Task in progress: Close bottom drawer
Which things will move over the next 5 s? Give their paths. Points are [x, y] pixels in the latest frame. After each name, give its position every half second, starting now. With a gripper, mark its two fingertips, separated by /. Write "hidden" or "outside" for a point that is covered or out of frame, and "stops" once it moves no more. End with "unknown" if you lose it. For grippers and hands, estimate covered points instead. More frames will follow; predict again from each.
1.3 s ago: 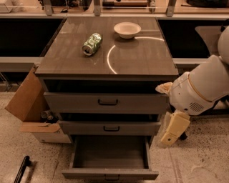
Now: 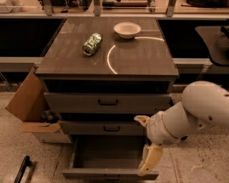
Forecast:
robot gripper with yellow fingers: [135, 118]/[140, 174] [129, 130]/[134, 182] [128, 132]/[133, 182] [119, 144]/[129, 182] [114, 157]/[125, 182] [111, 165]/[122, 182] [111, 167]/[122, 182] [113, 169]/[123, 182] [117, 174]/[125, 182] [121, 179]/[128, 182] [124, 181]/[130, 182]

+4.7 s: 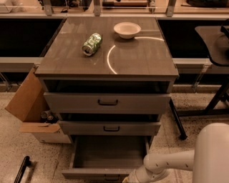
grey drawer with black handle: [111, 157] [111, 157] [111, 157] [111, 157] [111, 155] [111, 154] [111, 154] [111, 153] [111, 149] [111, 144] [111, 140]
robot gripper with yellow fingers: [123, 181]/[129, 182] [125, 181]/[130, 182] [125, 181]/[131, 182] [126, 179]/[130, 182] [128, 176]/[130, 182] [131, 173]/[130, 181] [132, 170]/[130, 179] [132, 169]/[131, 178] [134, 165]/[131, 173] [134, 159]/[131, 165] [133, 153]/[130, 159]

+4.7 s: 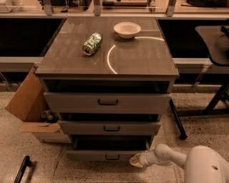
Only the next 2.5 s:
grey drawer with black handle: [111, 142] [111, 139] [111, 136] [111, 134] stops
robot gripper with yellow fingers: [133, 157]/[131, 163] [133, 152]/[130, 158] [132, 149]/[130, 154] [132, 147]/[129, 152] [134, 149]/[131, 155] [136, 153]/[133, 158]

